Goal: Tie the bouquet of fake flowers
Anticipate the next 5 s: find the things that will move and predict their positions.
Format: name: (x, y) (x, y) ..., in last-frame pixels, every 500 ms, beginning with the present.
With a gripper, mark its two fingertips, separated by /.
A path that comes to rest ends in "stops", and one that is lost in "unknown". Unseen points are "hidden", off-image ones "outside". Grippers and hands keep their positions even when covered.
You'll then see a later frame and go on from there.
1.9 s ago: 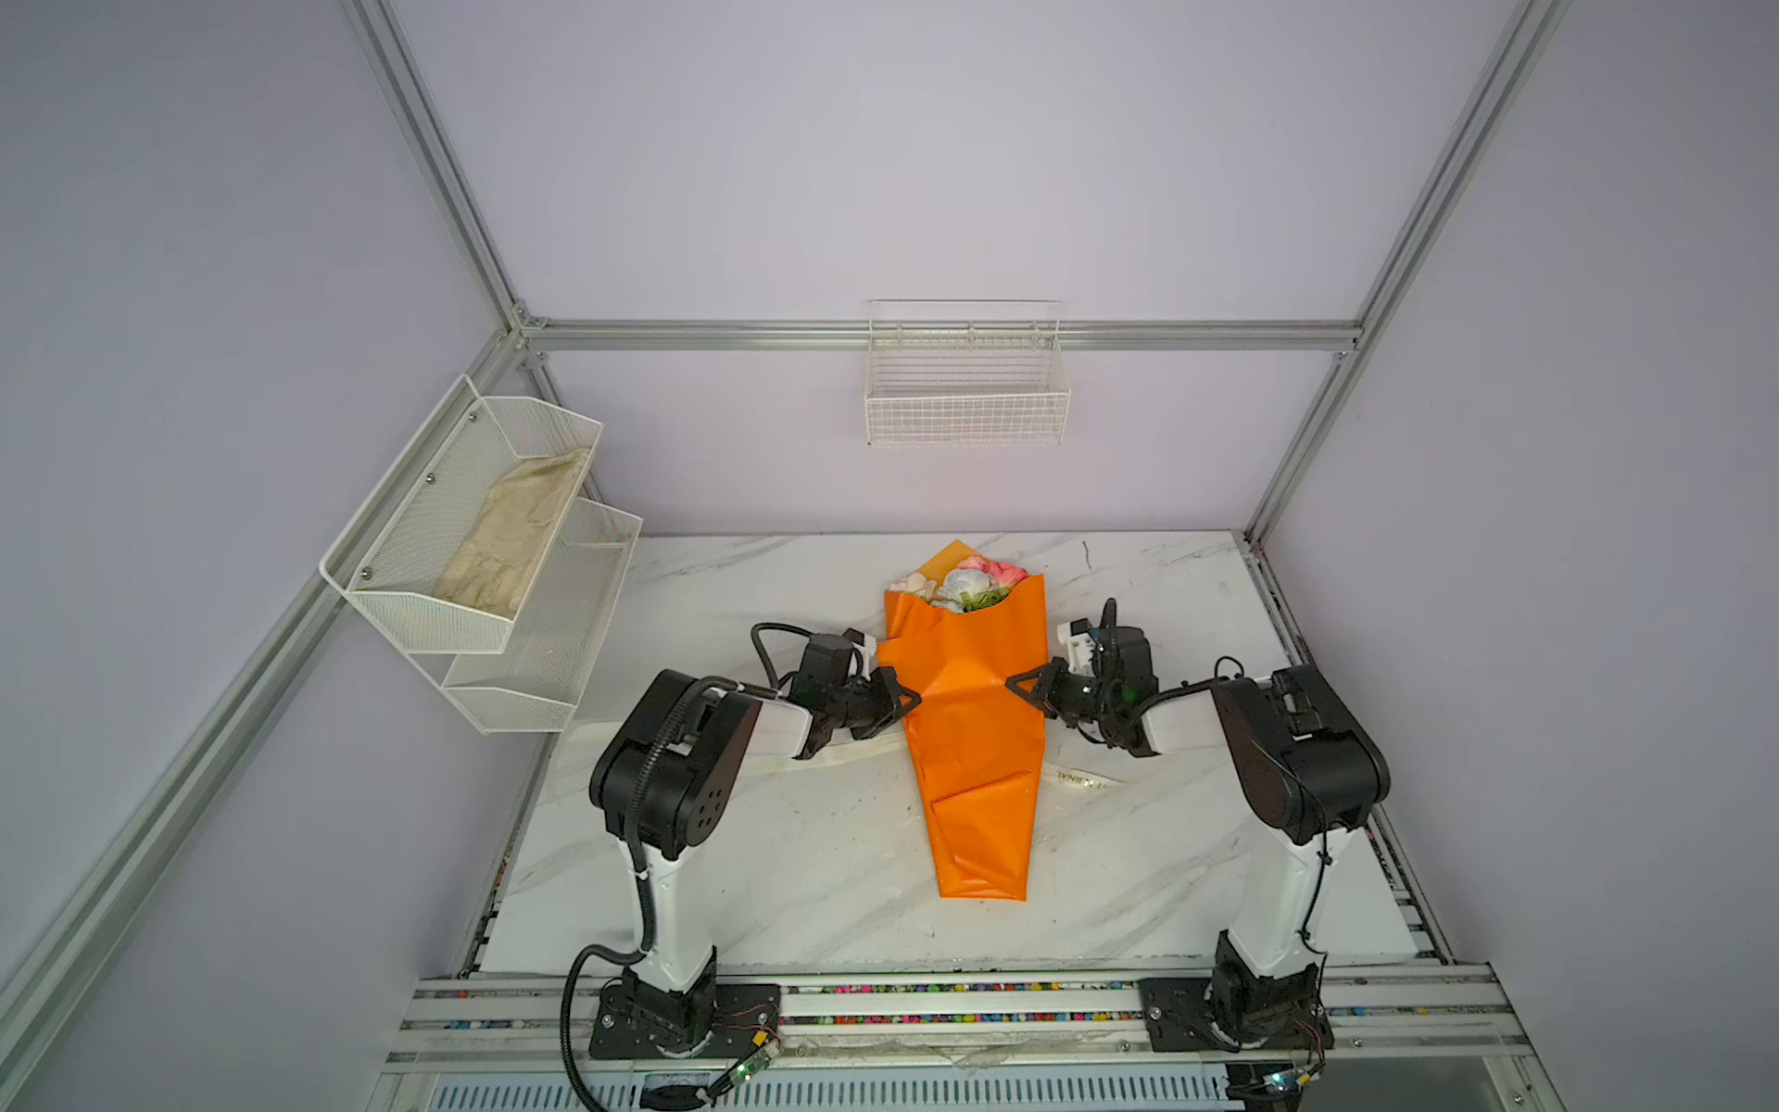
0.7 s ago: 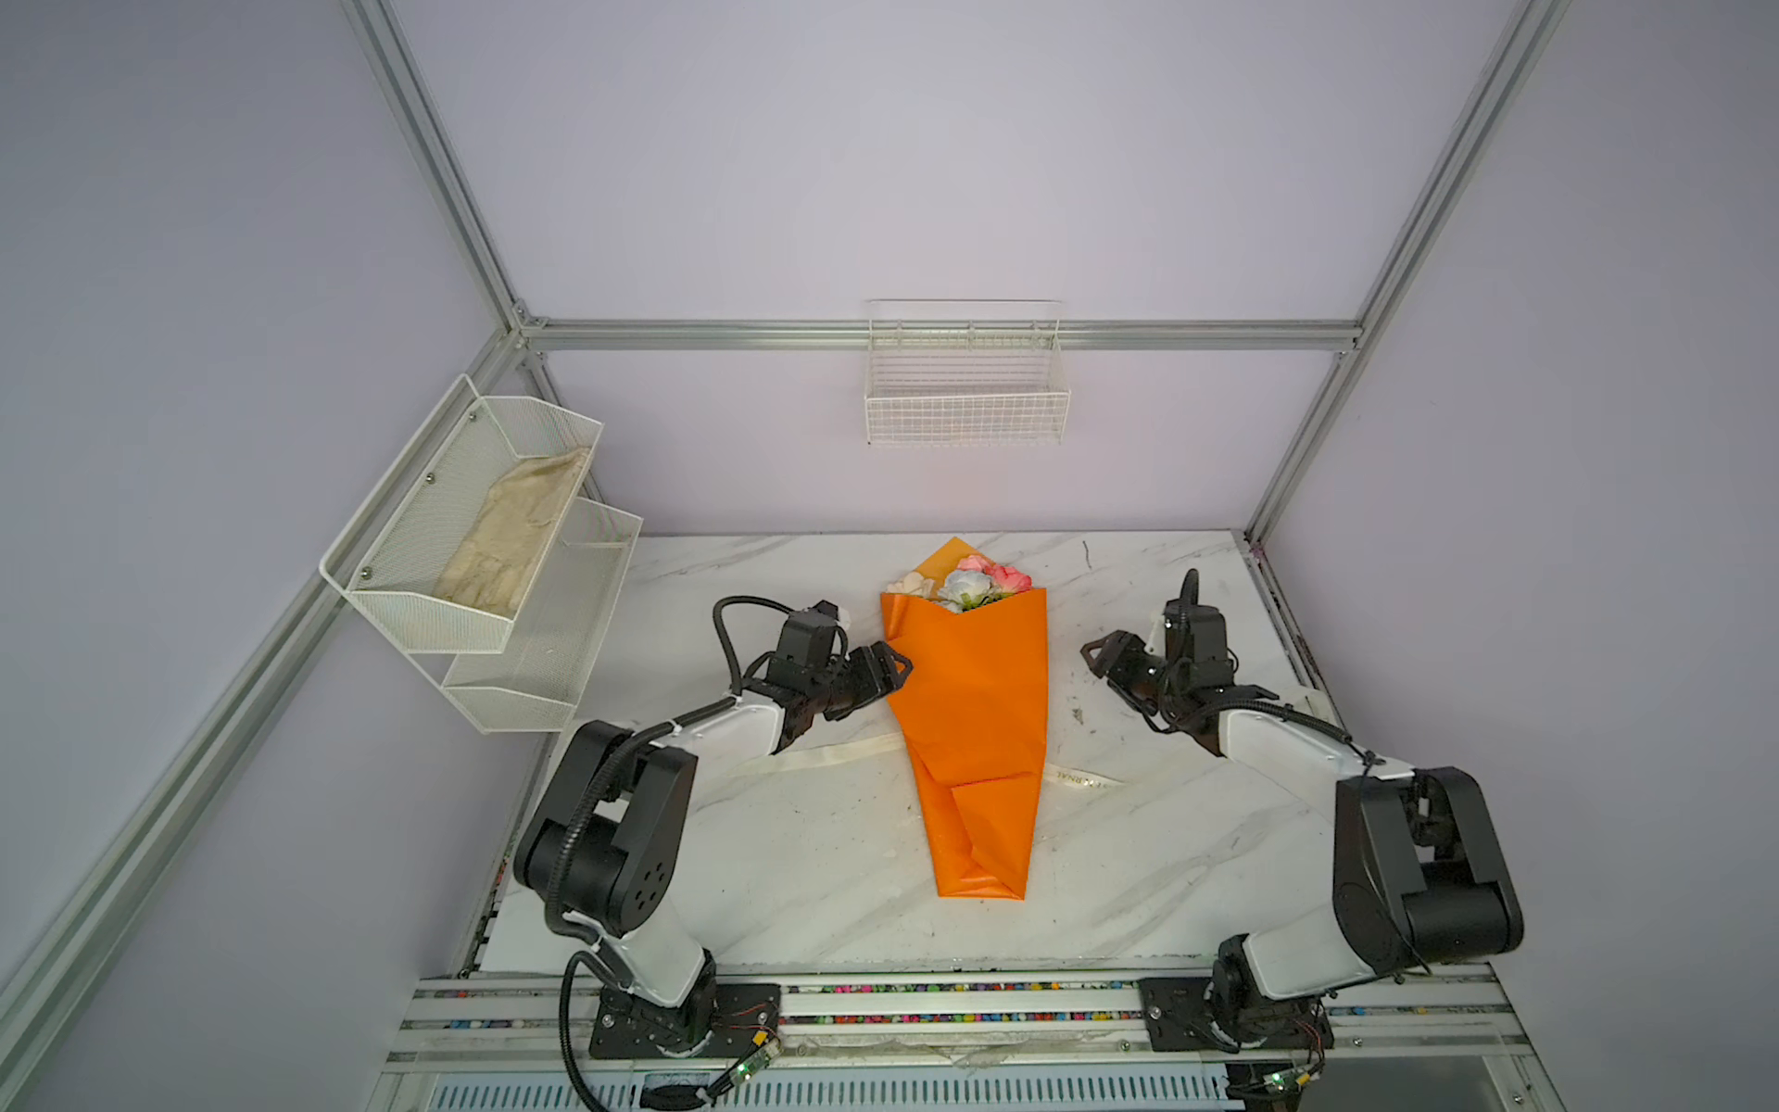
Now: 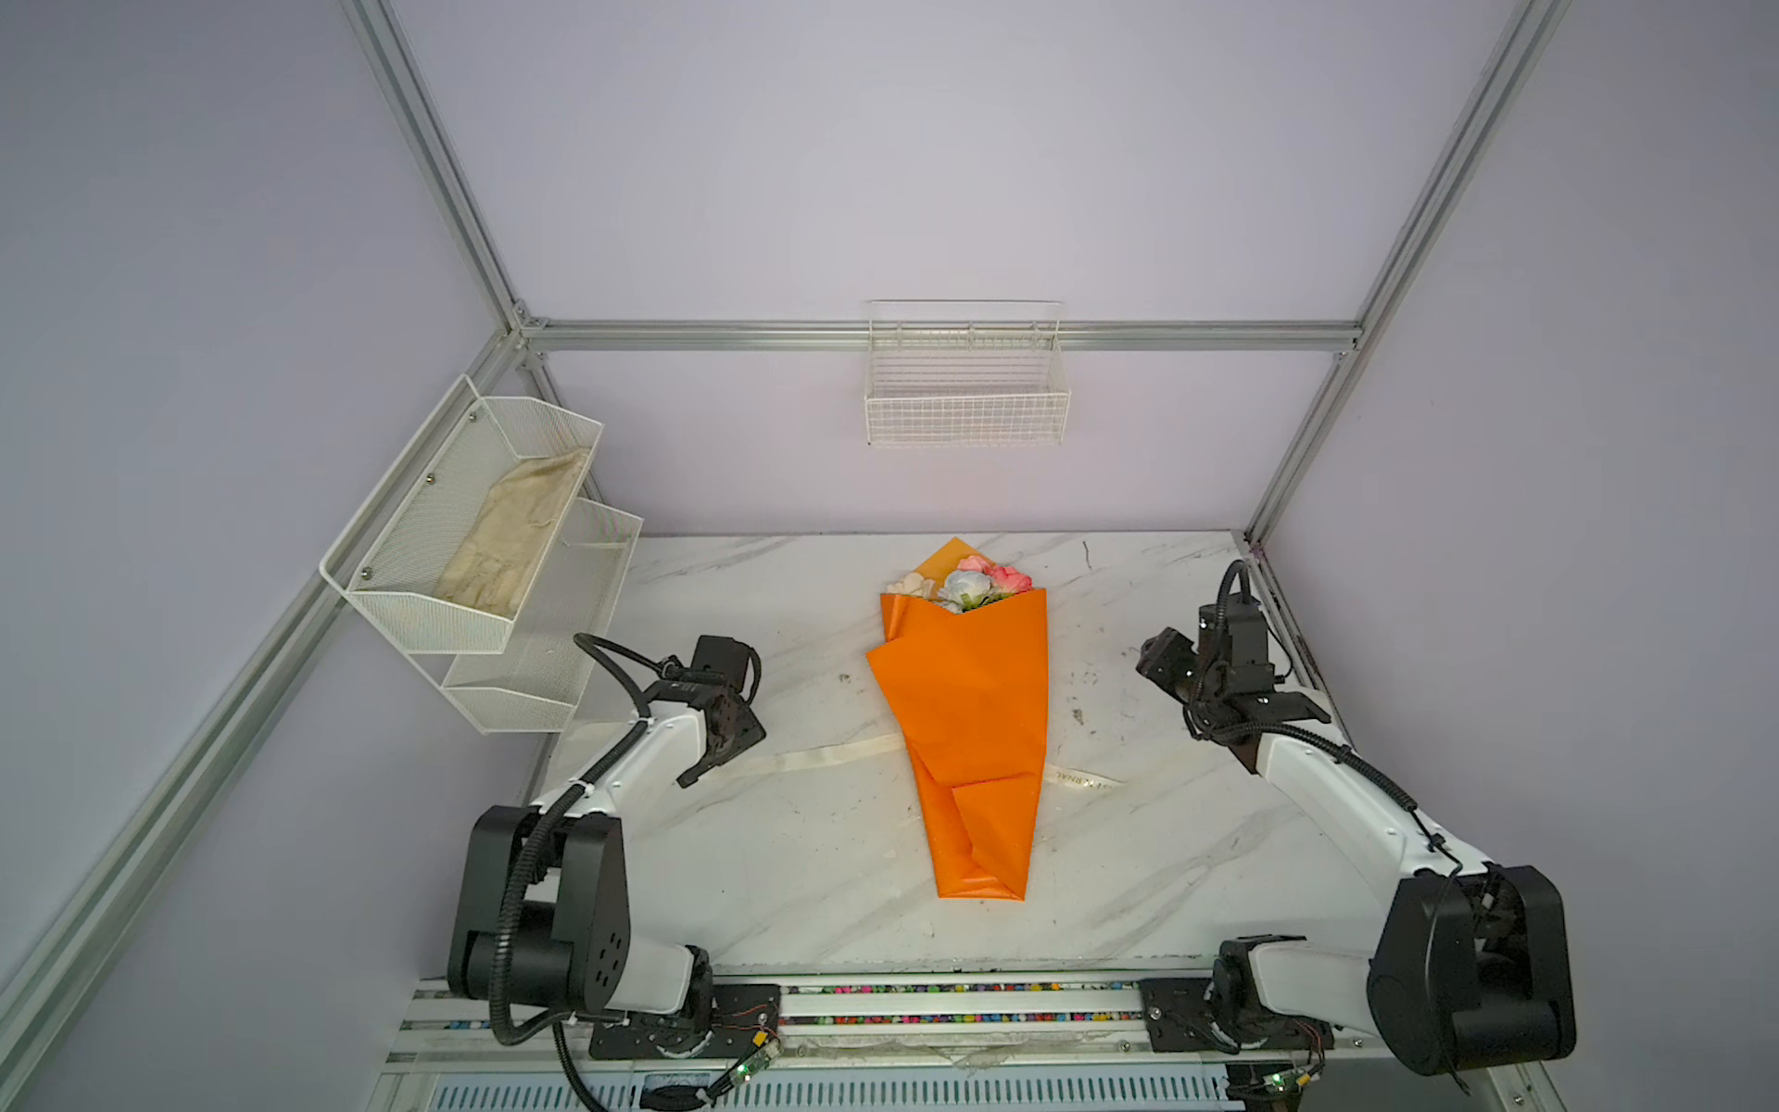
robot's left gripper: (692, 763)/(739, 734) (680, 782)/(726, 753) (695, 771)/(721, 753) (706, 761)/(708, 760) (751, 730)/(752, 729) (760, 720)/(761, 719) (760, 720)/(761, 720) (762, 720)/(763, 719) (769, 715)/(770, 714) stops
robot's right gripper: (1147, 644)/(1178, 666) (1146, 648)/(1177, 669) (1149, 656)/(1180, 678) (1175, 654)/(1207, 677) (1270, 711)/(1298, 742) (1265, 693)/(1295, 721) (1264, 689)/(1274, 696) (1275, 682)/(1276, 682) (1305, 644)/(1329, 664) (1281, 667)/(1309, 691) (1280, 675)/(1299, 692)

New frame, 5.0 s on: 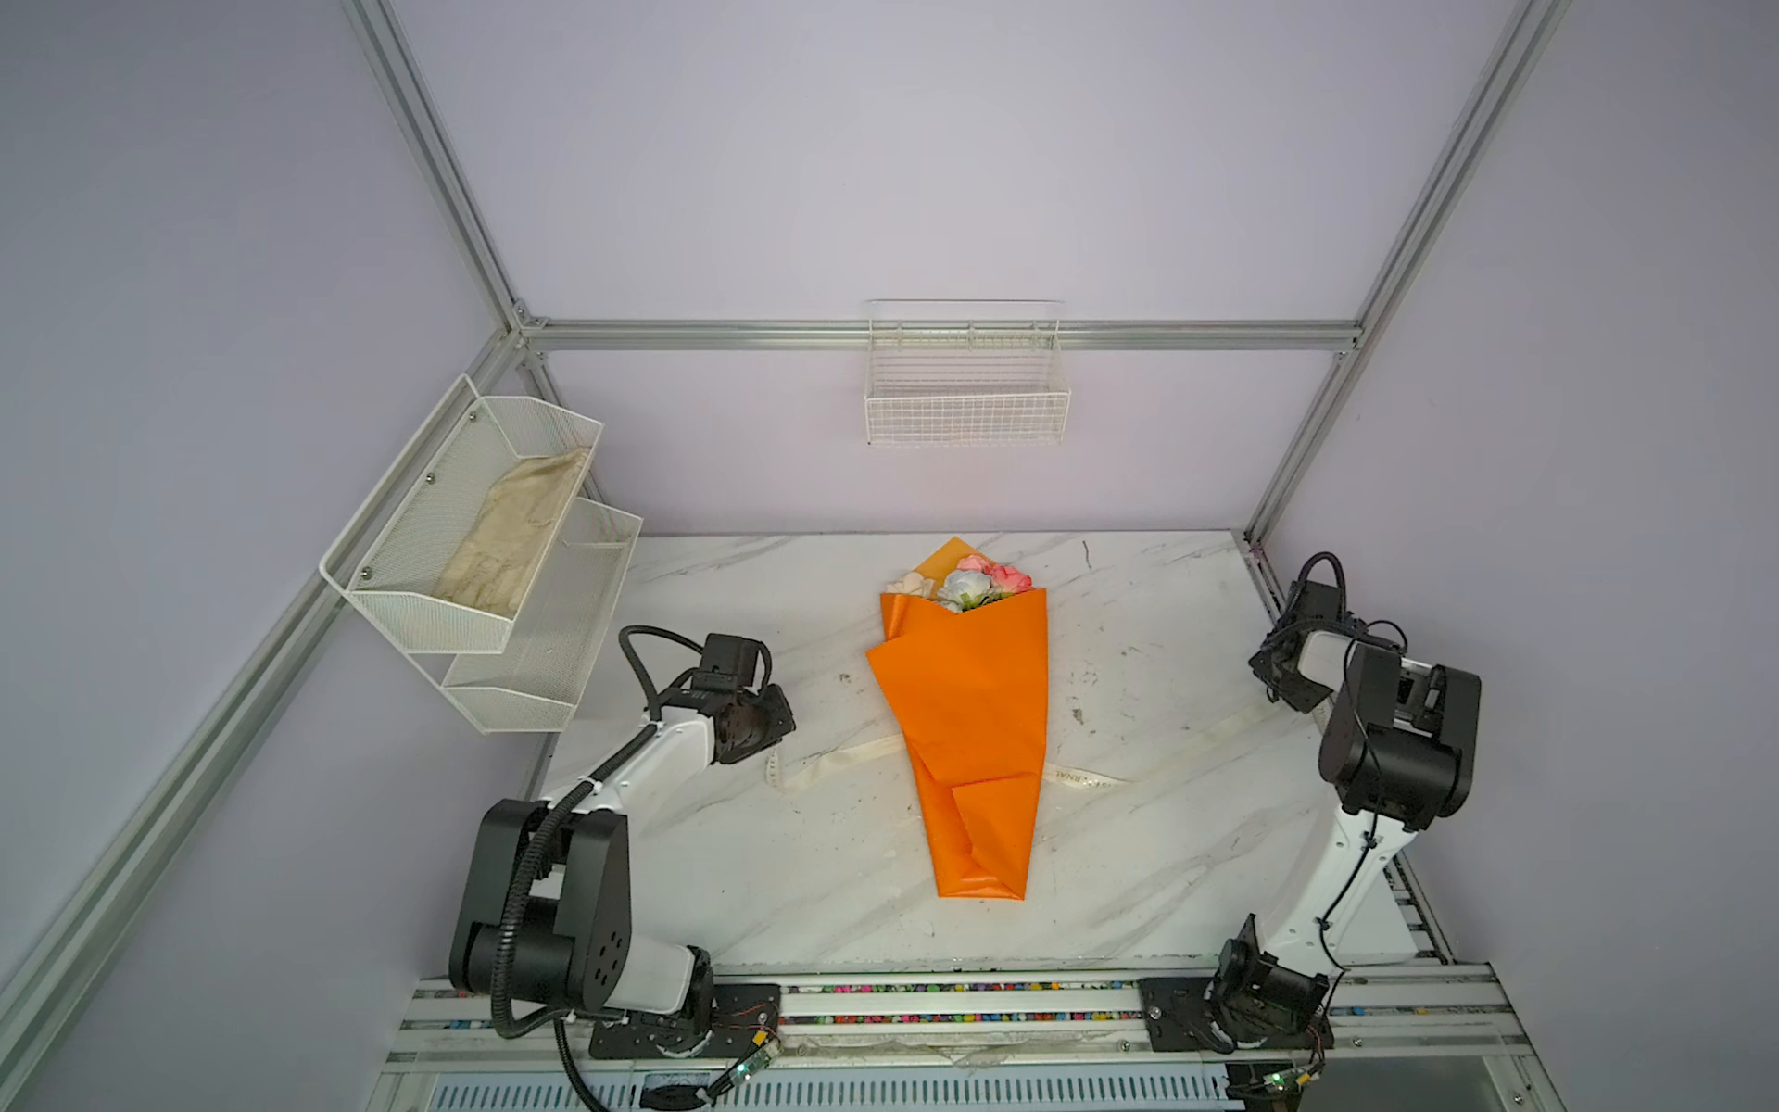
cream printed ribbon: (1001, 753) (1032, 738) (1045, 726) (986, 726) (927, 726) (907, 727) (902, 727) (911, 724) (917, 723) stops
robot's left gripper: (776, 726)/(777, 726) (776, 723)/(776, 722) (777, 707)/(778, 706) (801, 672)/(802, 672) (795, 711)/(795, 711) (794, 698)/(795, 698) (886, 669)/(886, 669) (942, 694)/(944, 695) (940, 689)/(942, 690) (941, 688)/(942, 689) (929, 665)/(930, 665)
robot's right gripper: (1280, 675)/(1299, 692) (1314, 649)/(1315, 650) (1402, 569)/(1402, 570) (962, 573)/(963, 573) (778, 627)/(779, 626) (801, 677)/(825, 667) (949, 619)/(969, 621) (938, 634)/(959, 646) (967, 683)/(991, 665) (923, 702)/(939, 677) (951, 644)/(952, 643)

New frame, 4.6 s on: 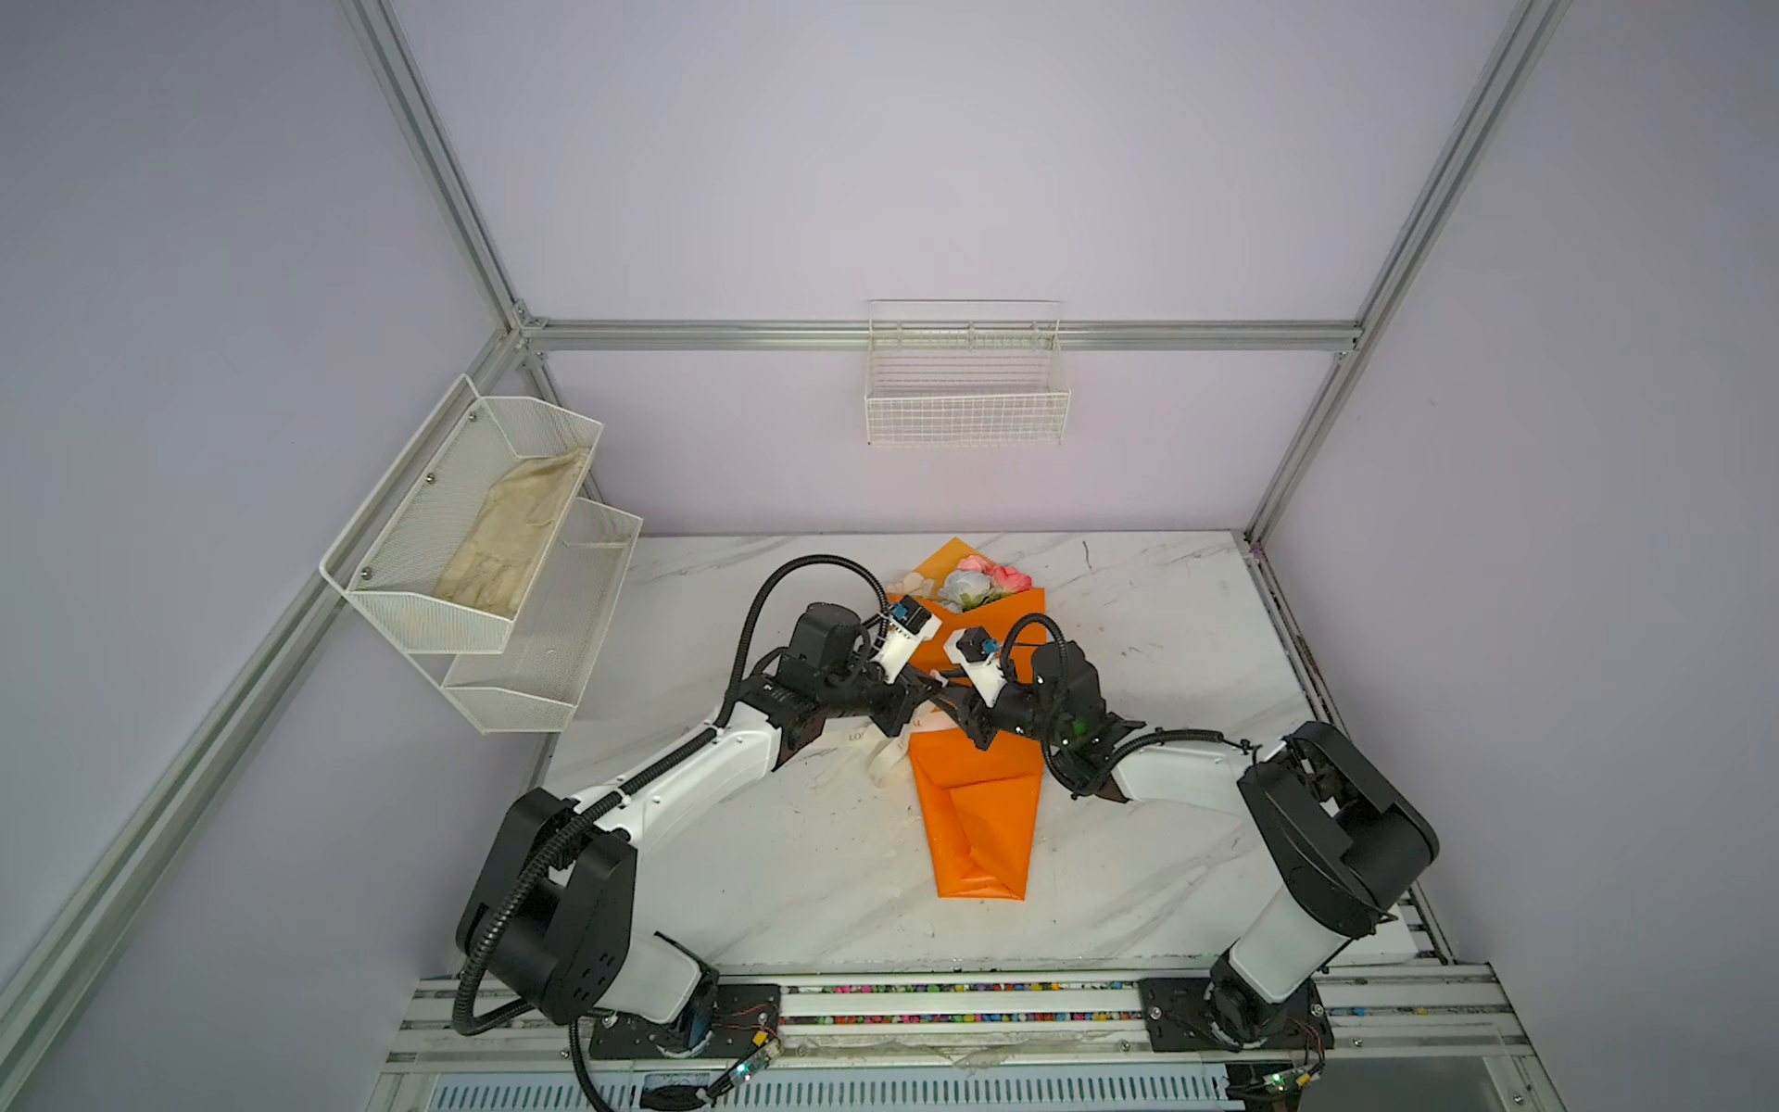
cream printed ribbon: (917, 723) (928, 717) (939, 712) (942, 712) (948, 712) (951, 706) stops
robot's left gripper: (941, 686)/(942, 688) (926, 650)/(928, 651) (914, 662)/(944, 683) (938, 689)/(967, 720) (944, 696)/(967, 728) (947, 724)/(952, 731) (955, 705)/(956, 705) (960, 684)/(961, 684) stops
robot's right gripper: (924, 693)/(933, 679) (967, 620)/(968, 620) (1023, 606)/(1025, 606) (1025, 622)/(1026, 621) (1029, 622)/(1030, 622) (1033, 626)/(1034, 626) (1016, 653)/(1017, 652) (984, 668)/(985, 668) (991, 674)/(1010, 670) (1016, 685)/(1036, 689) (971, 717)/(989, 733)

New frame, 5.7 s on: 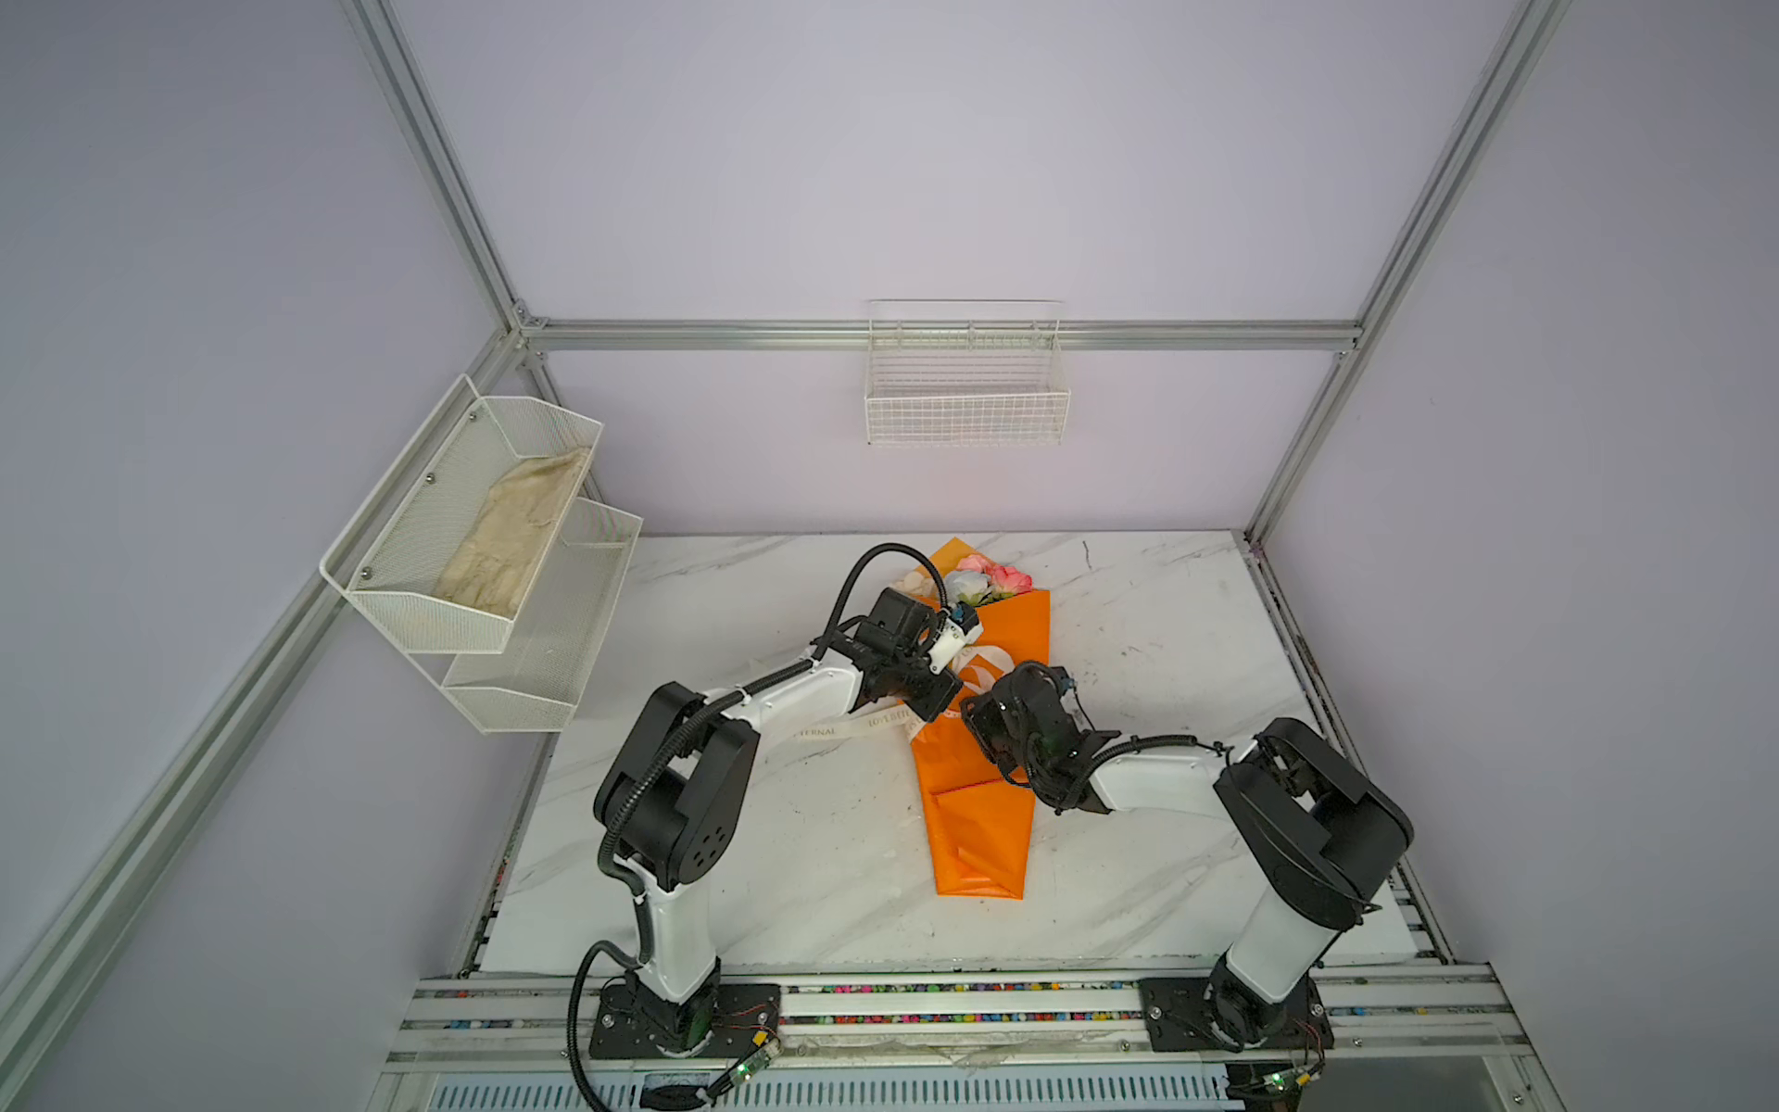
robot's left gripper: (957, 689)/(958, 689) (957, 692)/(957, 692) (953, 698)/(955, 699) (955, 705)/(958, 706) (955, 708)/(957, 709) (954, 709)/(957, 711) (926, 689)/(962, 709) (785, 714)/(843, 699) (741, 749)/(784, 731) (765, 727)/(777, 722) (755, 714)/(756, 714)
robot's right gripper: (964, 701)/(975, 718) (974, 709)/(975, 710) (1047, 717)/(1048, 718) (1010, 763)/(1025, 764) (1015, 747)/(1036, 749) (1031, 737)/(1033, 737) (1044, 710)/(1045, 710) (1045, 711)/(1046, 712) (1045, 711)/(1046, 711) (1045, 711)/(1047, 711) (1077, 690)/(1078, 690)

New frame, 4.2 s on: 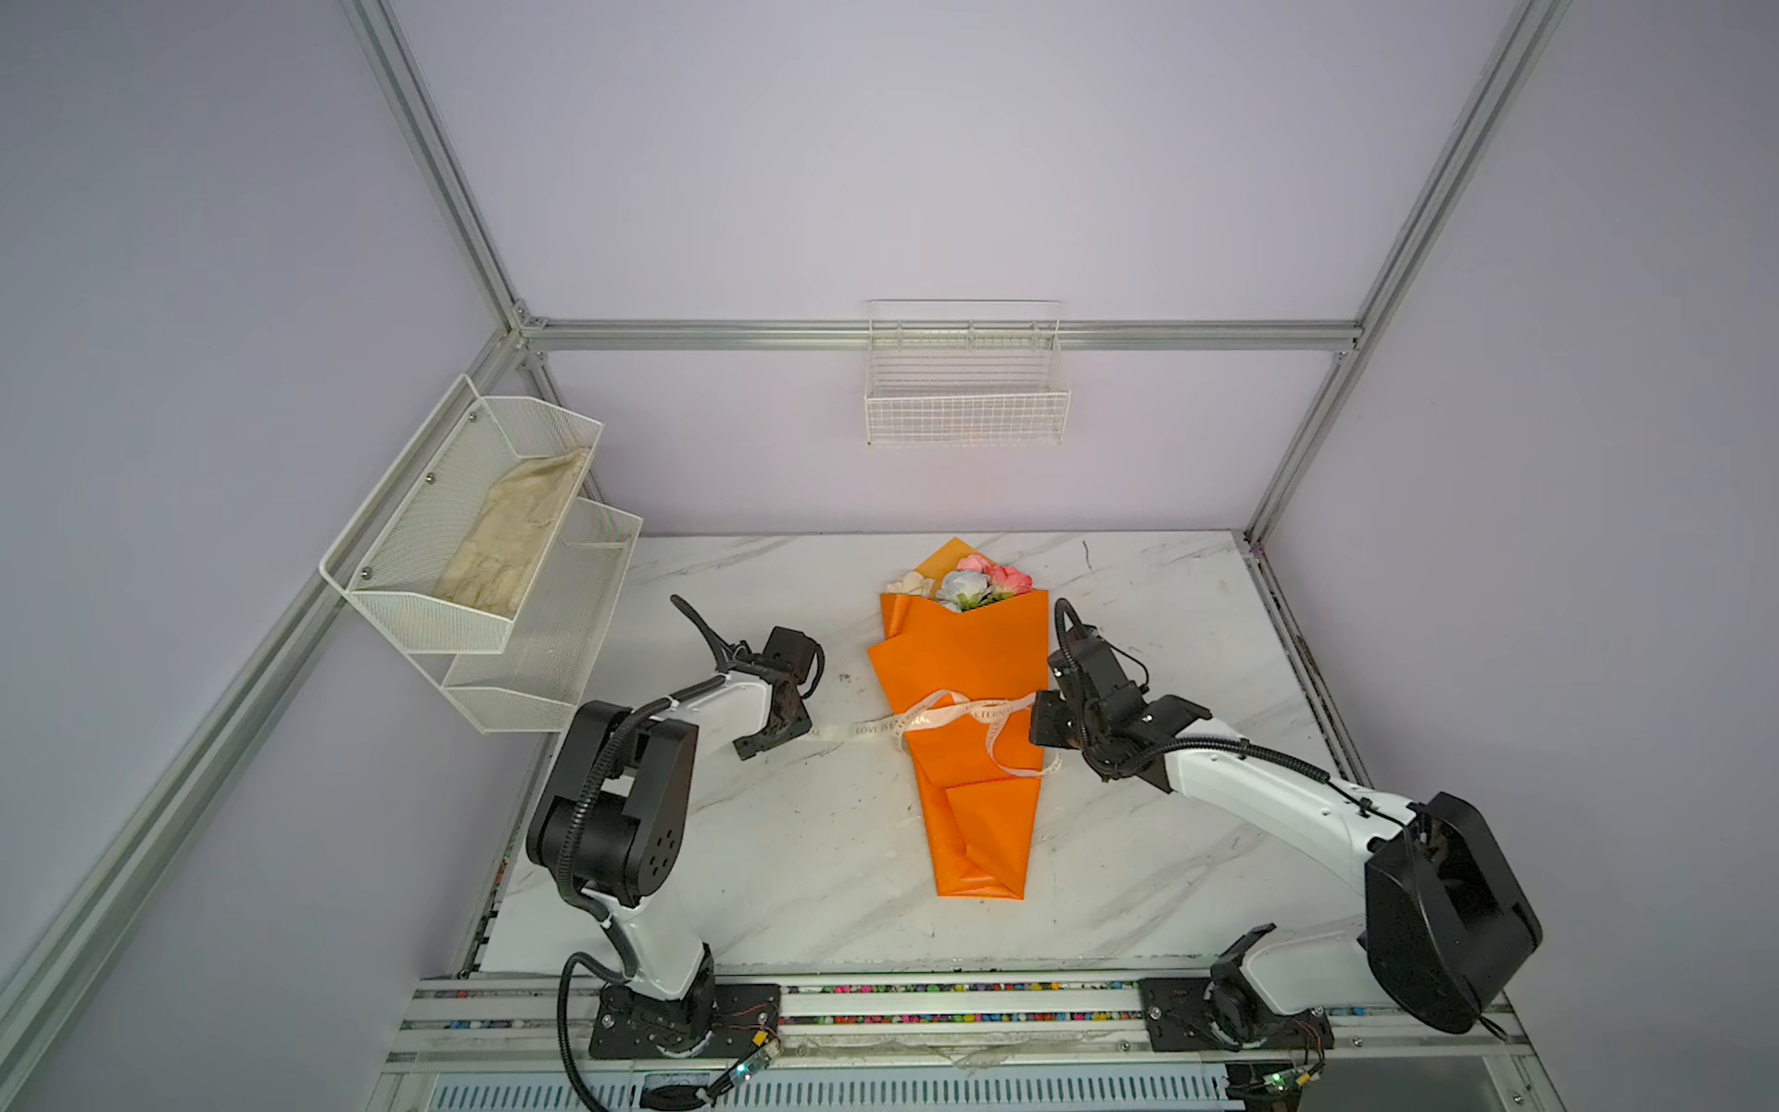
orange-wrapped flower bouquet: (973, 714) (976, 710) (979, 705) (984, 698) (989, 691) (992, 692) (1002, 698) (1012, 703) (1009, 704) (993, 710) (987, 712)
cream printed ribbon: (942, 720) (967, 722) (992, 724) (1015, 726) (1026, 723) (1028, 723) (1028, 734) (1026, 745) (1015, 745) (1003, 745) (998, 745)
robot's left gripper: (749, 741)/(783, 726) (771, 723)/(772, 722) (731, 729)/(732, 729) (723, 746)/(724, 746) (702, 764)/(703, 764) (660, 776)/(661, 776) (635, 795)/(636, 795) (640, 758)/(699, 742) (790, 708)/(850, 702) (831, 716)/(887, 719) (873, 756)/(918, 782)
robot's right gripper: (1045, 711)/(1046, 712) (1047, 711)/(1048, 711) (1114, 688)/(1116, 688) (1208, 682)/(1210, 683) (1252, 676)/(1254, 677) (1277, 674)/(1278, 675) (1321, 686)/(1322, 687) (1272, 652)/(1299, 669) (1129, 706)/(1152, 721) (1033, 763)/(1051, 776) (1075, 714)/(1098, 727)

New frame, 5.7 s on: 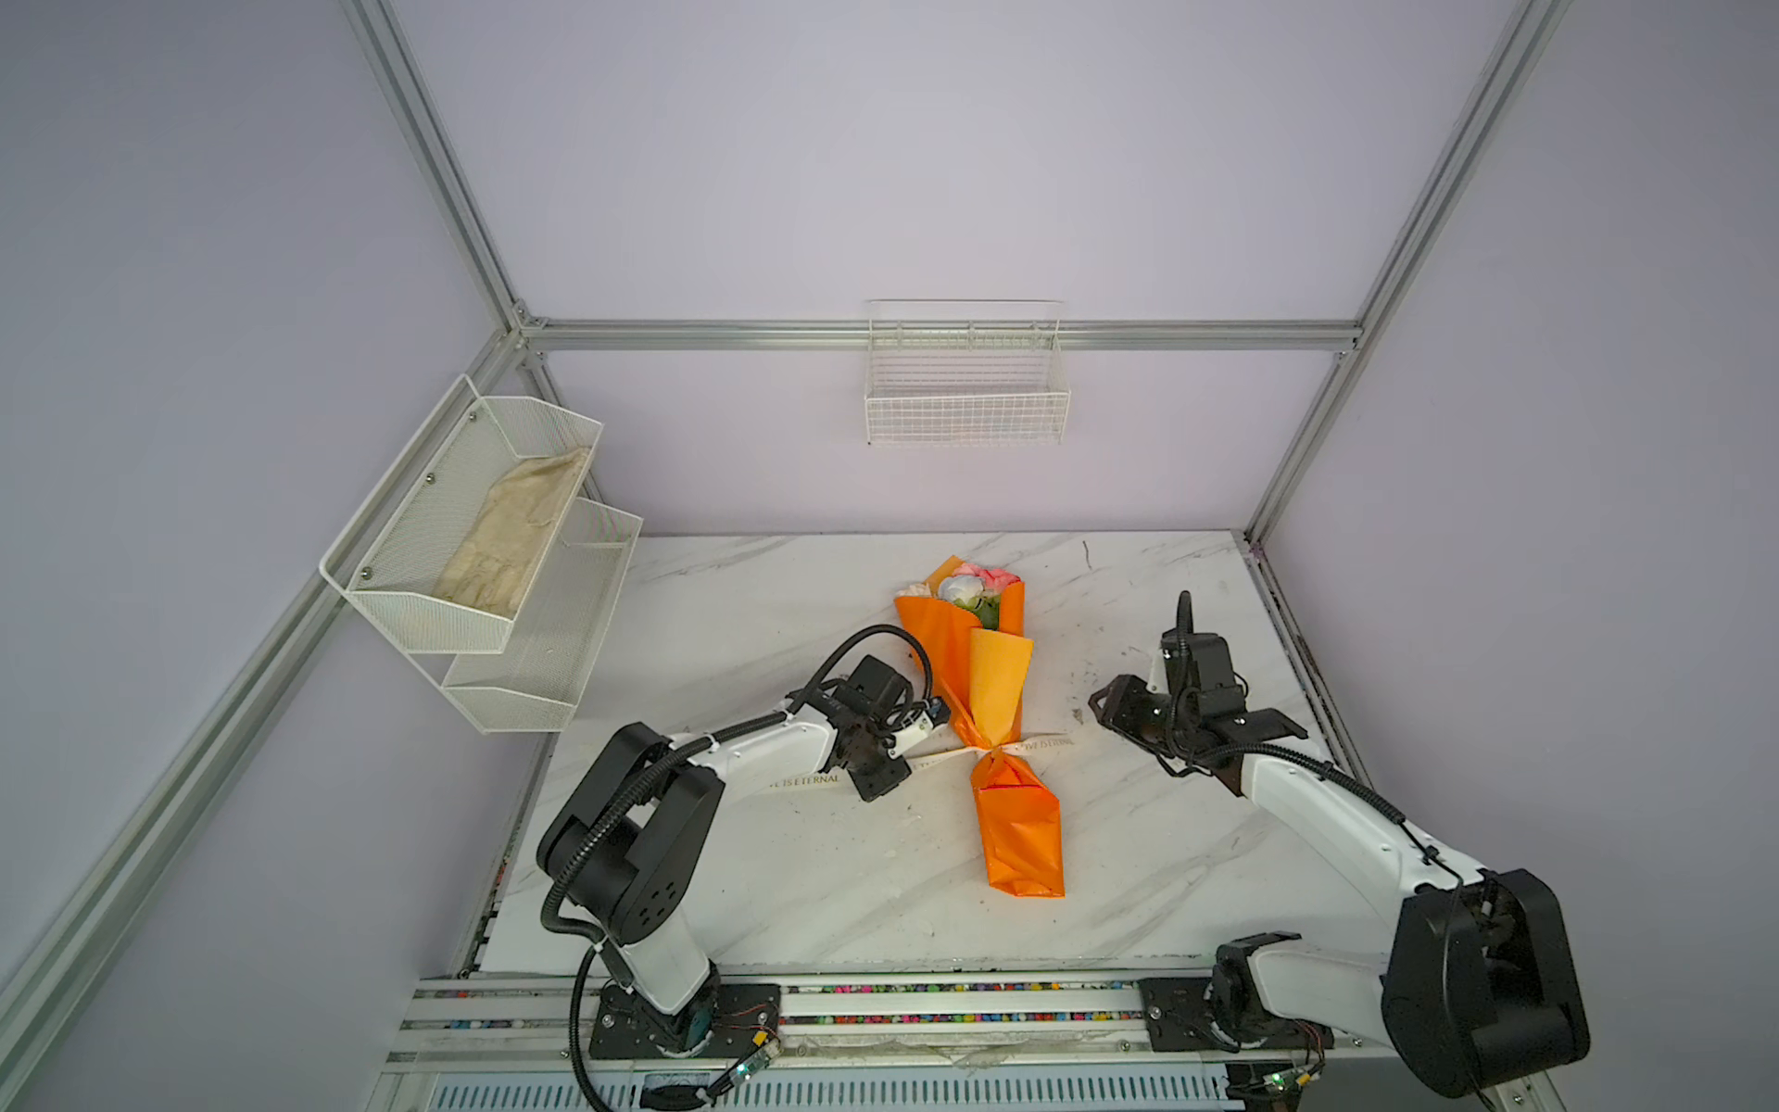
robot's left gripper: (884, 756)/(898, 781) (899, 773)/(899, 774) (943, 733)/(944, 734) (968, 727)/(969, 728) (963, 747)/(965, 748) (961, 748)/(971, 755) (955, 729)/(977, 757) (957, 741)/(971, 764) (966, 747)/(967, 748) stops
robot's right gripper: (1091, 700)/(1115, 714) (1086, 695)/(1110, 709) (1039, 679)/(1055, 692) (984, 713)/(1002, 738) (967, 724)/(979, 759) (961, 726)/(963, 734) (971, 715)/(971, 718) (977, 710)/(978, 713) (982, 703)/(987, 720) (1126, 672)/(1153, 700) (1189, 666)/(1222, 687)

